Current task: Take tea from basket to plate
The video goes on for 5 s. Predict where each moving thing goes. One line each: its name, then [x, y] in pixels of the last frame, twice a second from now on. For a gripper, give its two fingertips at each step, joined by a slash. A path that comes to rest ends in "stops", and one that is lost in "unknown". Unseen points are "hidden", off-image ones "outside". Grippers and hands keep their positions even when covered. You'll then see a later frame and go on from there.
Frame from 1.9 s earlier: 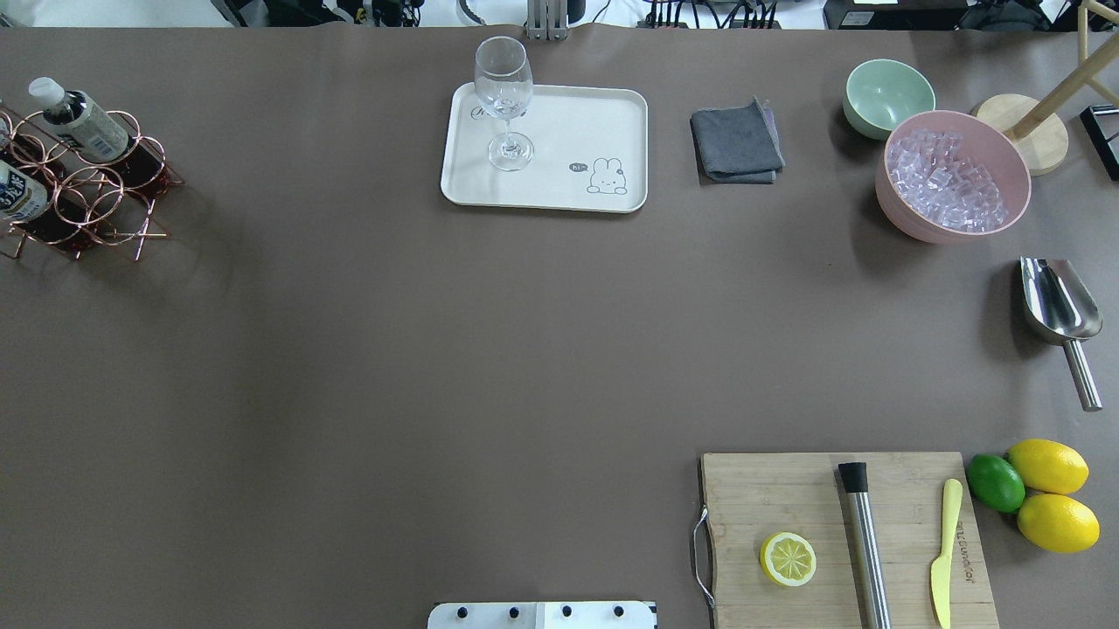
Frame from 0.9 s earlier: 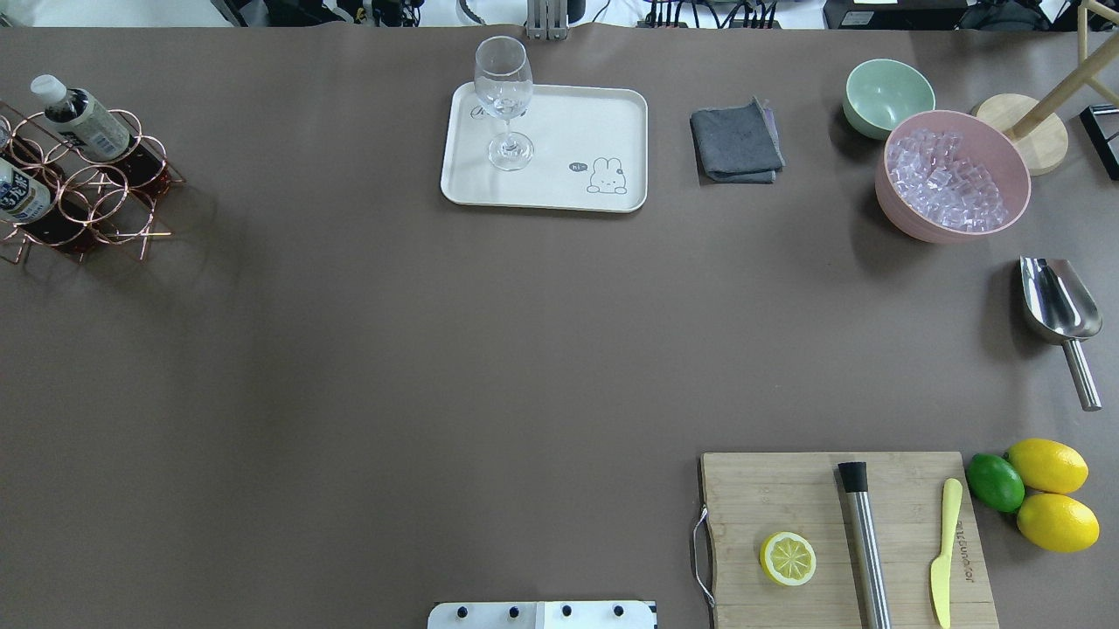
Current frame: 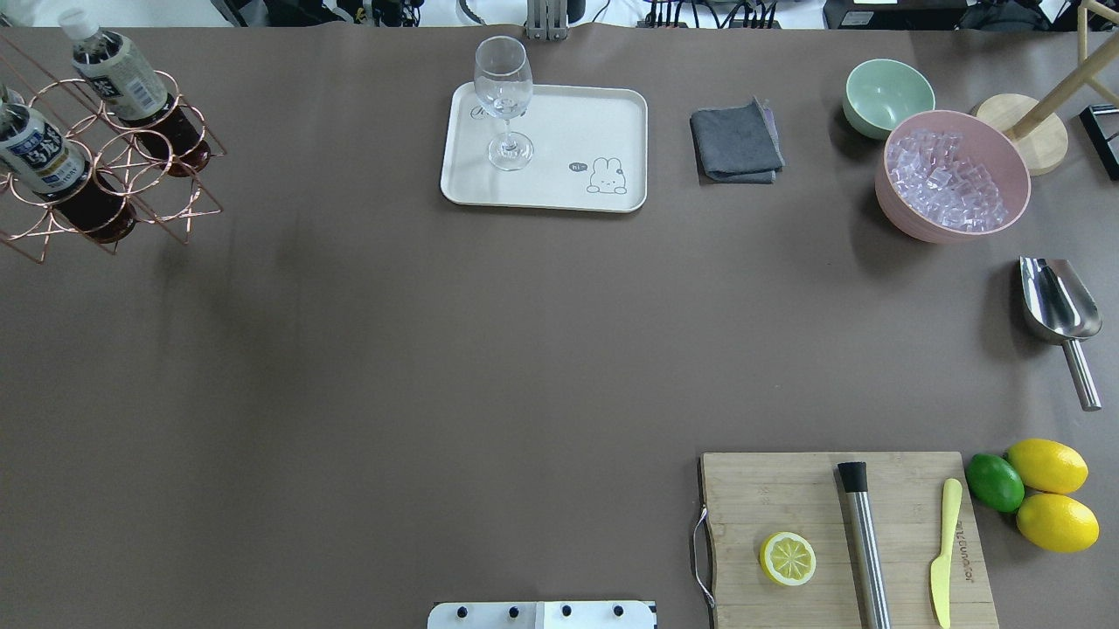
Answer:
copper wire basket: [77, 154] [209, 178] [348, 235] [478, 300] [517, 343] [521, 336] [520, 346] stops
tea bottle with white cap: [142, 98] [288, 127] [422, 185] [544, 248] [587, 296] stops
tea bottle with white cap: [56, 168] [197, 194] [340, 253] [474, 324] [513, 369] [518, 360] [518, 370] stops
tea bottle with white cap: [7, 119] [133, 127] [271, 188] [404, 258] [446, 303] stops
robot's left gripper: outside [105, 17]/[103, 38] [301, 98]/[302, 120] [448, 196]/[450, 217] [512, 246]/[514, 267] stops
robot's right gripper: outside outside outside [1096, 190]/outside [984, 138]/[1028, 120] [832, 134]/[880, 112] [715, 200]/[773, 165] [615, 240]/[679, 200] [578, 269]/[643, 229] [562, 265]/[622, 228] [566, 258]/[606, 234]

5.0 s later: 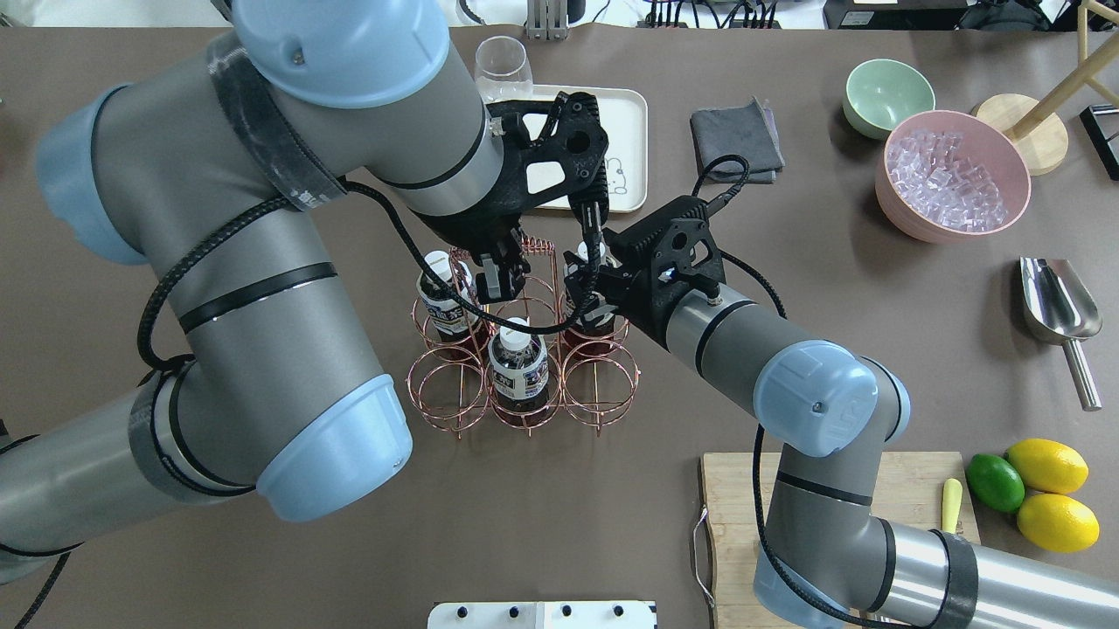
copper wire basket: [523, 346] [520, 346] [534, 333] [541, 327] stops
tea bottle with white cap: [591, 297] [591, 291] [613, 235] [655, 163] [716, 86] [755, 38] [685, 43] [631, 70] [618, 99] [610, 110] [605, 112]
tea bottle with white cap: [521, 369] [518, 370] [533, 358] [540, 351] stops
robot's right gripper: [565, 259]/[608, 233] [566, 247]/[589, 233] [598, 182]/[621, 167] [636, 94]/[662, 80] outside outside outside [611, 20]/[634, 11] [604, 47]/[626, 39] [599, 56]/[626, 46] [582, 53]/[645, 28]

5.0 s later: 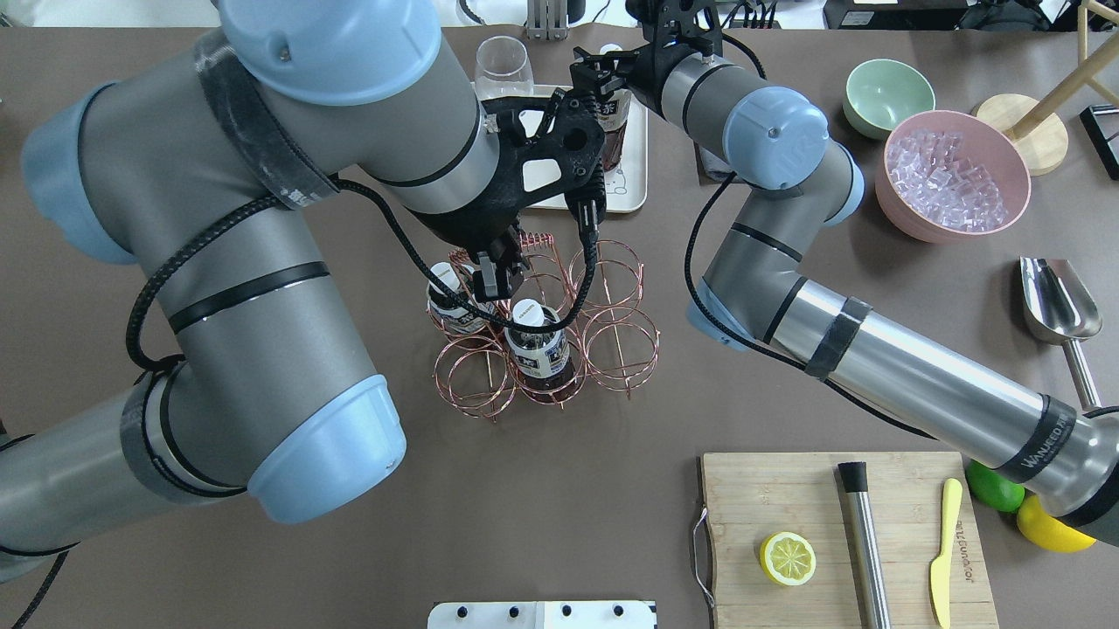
copper wire basket: [542, 327] [504, 281] [406, 216] [254, 157] [133, 104] [82, 130] [35, 154] stops
tea bottle with white cap: [540, 349] [500, 310] [396, 243] [237, 175] [112, 118] [55, 145] [4, 169] [11, 166] stops
tea bottle with white cap: [458, 299] [423, 252] [327, 178] [173, 114] [68, 51] hidden hidden hidden hidden hidden hidden
robot's left gripper: [513, 247]/[514, 268] [475, 194]/[477, 216] [335, 100]/[336, 123] outside/[135, 17] outside outside outside outside outside outside outside
robot's right gripper: [580, 53]/[643, 29] [657, 64]/[730, 41] [850, 120]/[928, 108] [1117, 263]/outside outside outside outside outside stops

